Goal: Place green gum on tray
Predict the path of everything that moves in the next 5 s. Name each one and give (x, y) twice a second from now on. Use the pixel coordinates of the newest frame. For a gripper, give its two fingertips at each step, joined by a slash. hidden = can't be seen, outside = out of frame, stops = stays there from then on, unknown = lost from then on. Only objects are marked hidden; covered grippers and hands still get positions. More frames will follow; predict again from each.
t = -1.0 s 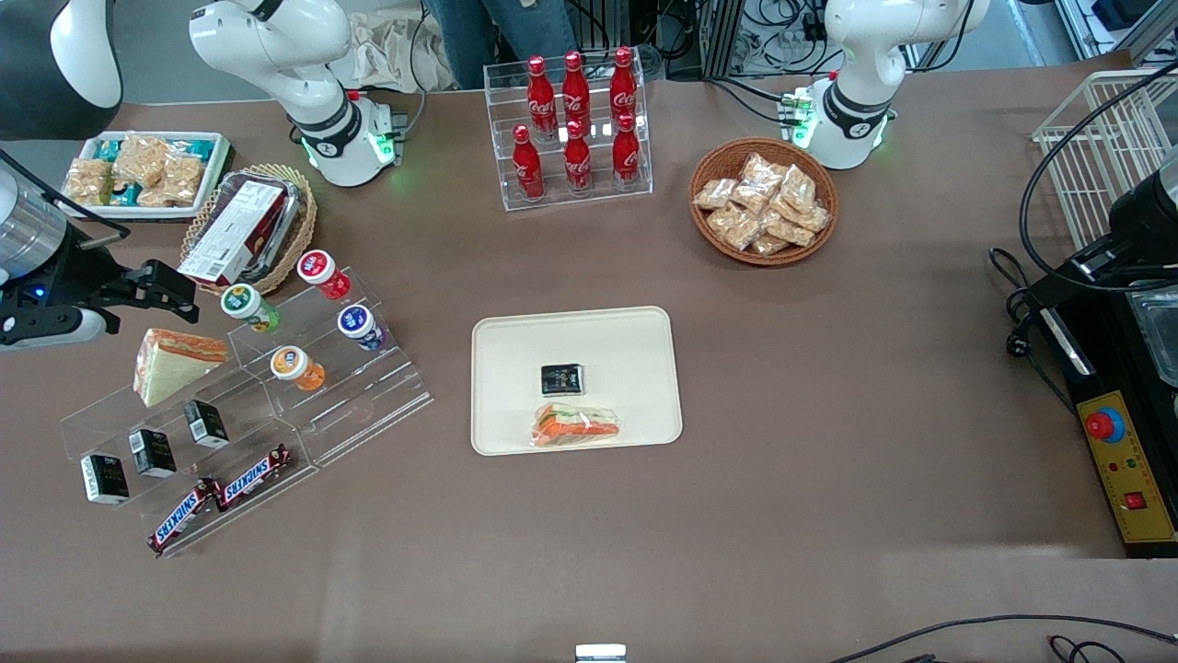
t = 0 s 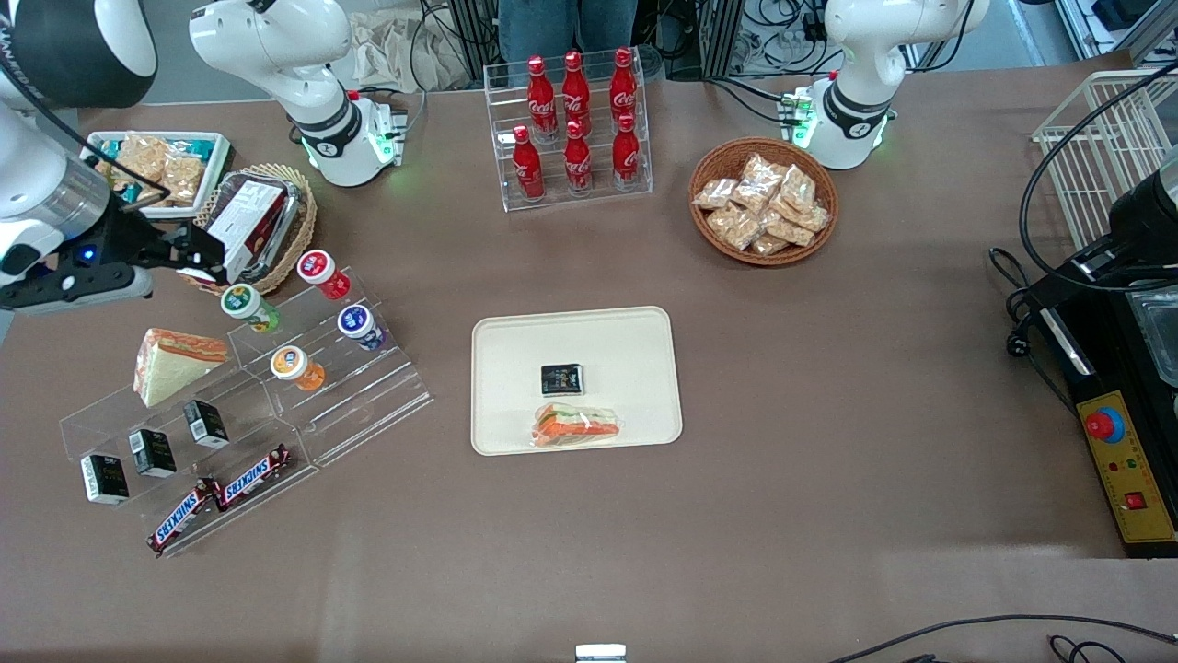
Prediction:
green gum bottle: (250, 308) (250, 308) (250, 308) (250, 308) (250, 308) (250, 308) (250, 308) (249, 308) (237, 298) (259, 287) (348, 289)
gripper: (156, 292)/(224, 278) (184, 280)/(245, 264) (201, 286)/(258, 269) (205, 297)/(261, 277) (205, 304)/(260, 285) (215, 315)/(267, 296) (229, 314)/(263, 302) (229, 314)/(261, 301) (209, 301)/(244, 287) (229, 289)/(266, 278) (322, 281)/(359, 277)

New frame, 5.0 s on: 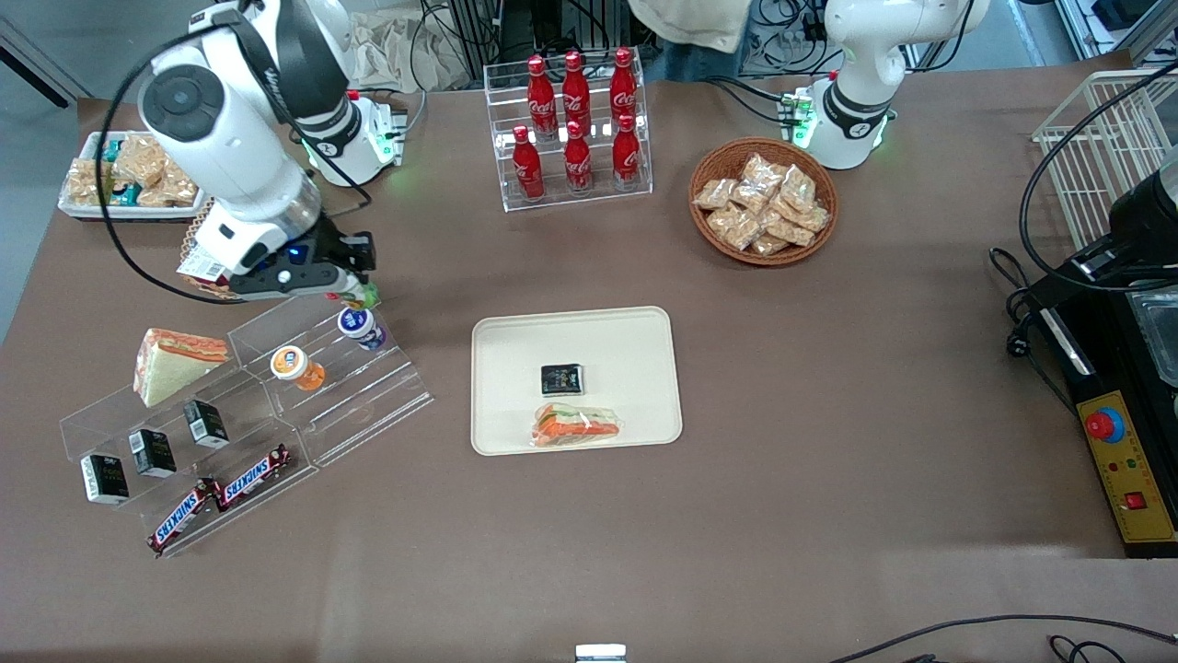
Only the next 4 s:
green gum bottle: (355, 289) (416, 314) (469, 337) (492, 346) stops
gripper: (327, 282)/(364, 278) (404, 304)/(439, 305) (447, 328)/(479, 330) (472, 340)/(502, 342) (479, 349)/(508, 351) (480, 352)/(510, 353) (467, 358)/(514, 358) (436, 340)/(492, 339) (280, 321)/(343, 314)

